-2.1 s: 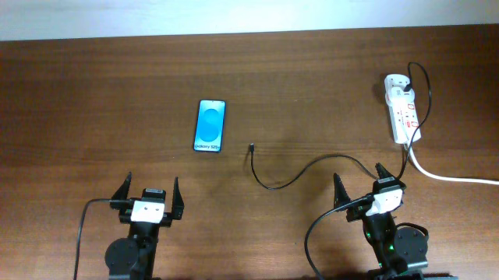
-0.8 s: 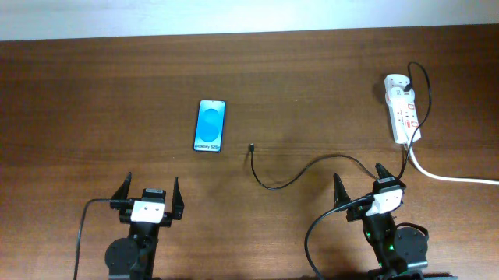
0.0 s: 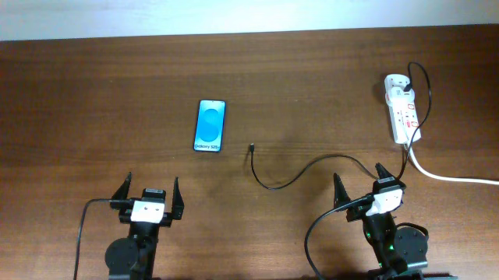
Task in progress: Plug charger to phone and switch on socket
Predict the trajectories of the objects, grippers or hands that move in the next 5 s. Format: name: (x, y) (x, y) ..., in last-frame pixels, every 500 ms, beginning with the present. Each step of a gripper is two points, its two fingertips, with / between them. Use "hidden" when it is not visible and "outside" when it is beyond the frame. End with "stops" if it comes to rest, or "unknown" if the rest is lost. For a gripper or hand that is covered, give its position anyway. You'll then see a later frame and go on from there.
blue-screen Galaxy phone: (210, 125) (210, 125) (210, 125) (210, 125) (210, 125) (210, 125) (206, 126) (201, 125) (201, 124) (203, 118) (204, 112)
robot's left gripper: (131, 175)/(174, 180) (131, 175)/(174, 180) (132, 174)/(176, 179) (139, 134)/(182, 145) (179, 107)/(213, 109) (197, 110)/(231, 113) (190, 122)/(223, 124) (186, 117)/(218, 123) (190, 123)/(216, 124) (192, 128)/(217, 131) (192, 128)/(217, 131)

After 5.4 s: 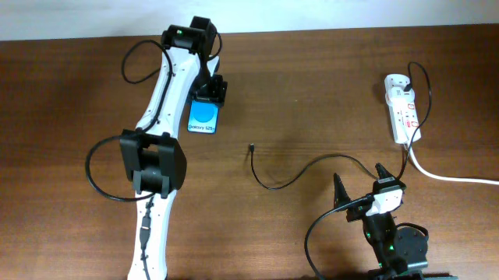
blue-screen Galaxy phone: (205, 107) (226, 104) (247, 101) (231, 109) (220, 113) (249, 120) (260, 127) (303, 76) (284, 66) (298, 54) (266, 67)
robot's left gripper: (193, 103)/(219, 106) (219, 122)/(244, 108) (245, 115)/(256, 87) (219, 123)/(232, 100) (203, 118)/(227, 106) (244, 128)/(259, 105) (252, 132)/(268, 111) (255, 92)/(259, 88) (266, 60)/(268, 54) (292, 31)/(292, 29) (256, 39)/(257, 38)
robot's right gripper: (336, 174)/(376, 165) (336, 174)/(376, 165) (336, 174)/(376, 165) (331, 175)/(369, 163) (293, 129)/(319, 124) (259, 119)/(274, 127) (265, 124)/(266, 124) (311, 80)/(311, 80) (285, 67)/(285, 68) (297, 58)/(297, 58) (284, 68)/(289, 86)

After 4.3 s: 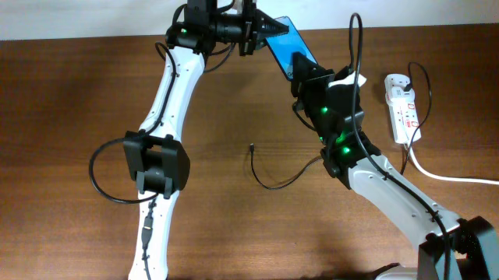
blue-screen Galaxy phone: (293, 53) (305, 54) (208, 85) (209, 87) (210, 88) (223, 79) (236, 71) (246, 66) (249, 68) (248, 79) (247, 106)
black charger cable: (352, 158) (352, 158) (352, 158) (352, 153) (352, 148) (350, 144) (349, 140) (348, 138) (348, 138) (347, 142) (344, 152)
robot's left gripper: (287, 31)/(288, 29) (297, 32)/(297, 31) (205, 70)/(205, 69) (198, 84)/(199, 83) (207, 78)/(208, 77) (243, 42)/(243, 41) (246, 43)/(246, 42) (247, 43)/(247, 42) (253, 44)/(253, 44) (251, 45)/(251, 44) (235, 61)/(235, 61)
robot's right gripper: (294, 58)/(294, 58) (285, 58)/(285, 71) (272, 127)/(289, 137) (246, 152)/(256, 158) (257, 141)/(257, 141) (253, 136)/(253, 136) (251, 128)/(251, 128) (256, 124)/(256, 124) (256, 124)/(256, 124) (255, 123)/(255, 123) (283, 102)/(291, 104)

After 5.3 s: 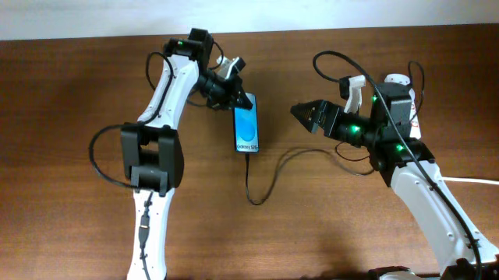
robot's left gripper: (250, 106)/(251, 106) (246, 119)/(251, 116) (199, 113)/(224, 110) (165, 46)/(207, 41) stops
robot's right gripper: (293, 109)/(313, 116) (294, 110)/(315, 115) (300, 116)/(324, 125) (401, 70)/(441, 87) (466, 74)/(489, 101) (426, 99)/(454, 121) (415, 103)/(443, 122) (412, 105)/(440, 124) (411, 105)/(440, 123) (409, 107)/(438, 125) (486, 43)/outside

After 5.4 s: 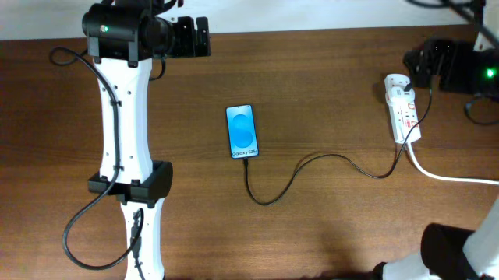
robot's left gripper: (165, 46)/(208, 42) (165, 46)/(208, 42) (165, 46)/(208, 42) (165, 46)/(208, 41) (165, 46)/(208, 42) (164, 65)/(206, 61) (149, 104)/(193, 111) (130, 154)/(175, 159) (124, 176)/(168, 178) stops
robot's right gripper: (404, 56)/(453, 60) (360, 152)/(395, 157) (356, 142)/(398, 139) (348, 169)/(389, 166) stops

